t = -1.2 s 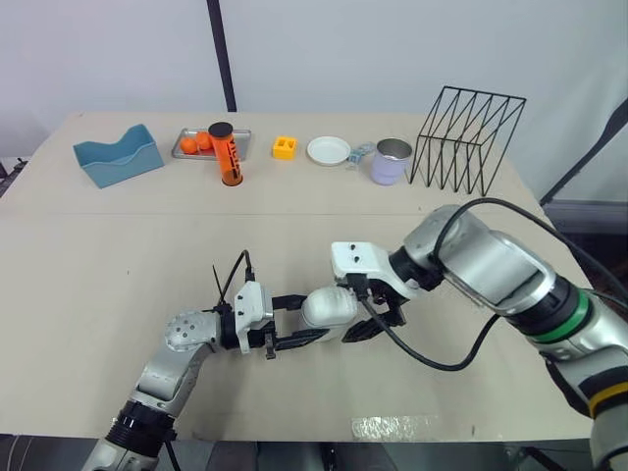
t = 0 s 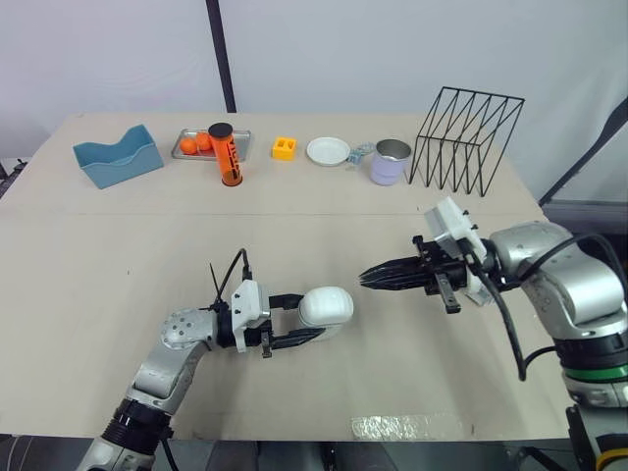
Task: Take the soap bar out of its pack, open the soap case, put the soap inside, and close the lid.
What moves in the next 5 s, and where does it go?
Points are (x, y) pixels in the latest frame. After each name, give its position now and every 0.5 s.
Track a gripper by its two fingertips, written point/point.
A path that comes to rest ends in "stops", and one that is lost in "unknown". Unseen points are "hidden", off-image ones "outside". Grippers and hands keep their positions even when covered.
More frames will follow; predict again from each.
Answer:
right gripper: (360, 284)/(359, 277) (343, 288)/(341, 283) (330, 297)/(328, 292) (322, 298)/(320, 293) (315, 296)/(313, 291) (308, 296)/(307, 292) (306, 301)/(305, 297) (317, 298)/(315, 293) (332, 289)/(330, 284) (329, 288)/(328, 283) (327, 287)/(326, 282)

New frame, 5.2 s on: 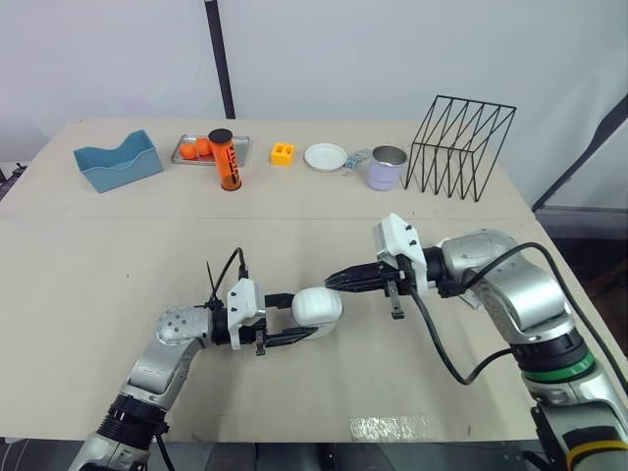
white soap case: (316, 311) (317, 311) (317, 311) (318, 311) (317, 311) (317, 310) (312, 308) (307, 306) (297, 307) (294, 321) (294, 326)
left gripper: (318, 329)/(314, 301) (319, 328)/(315, 301) (319, 327)/(315, 300) (320, 327)/(316, 300) (319, 327)/(315, 300) (318, 325)/(314, 299) (314, 323)/(310, 297) (310, 321)/(306, 295) (302, 314)/(297, 299) (299, 320)/(295, 312) (302, 328)/(297, 319)
right gripper: (326, 287)/(325, 282) (321, 292)/(319, 287) (315, 298)/(313, 293) (311, 302)/(310, 297) (314, 301)/(313, 296) (343, 294)/(341, 288) (358, 319)/(353, 289) (372, 344)/(364, 289) (370, 338)/(363, 283) (366, 334)/(360, 279) (363, 335)/(356, 281)

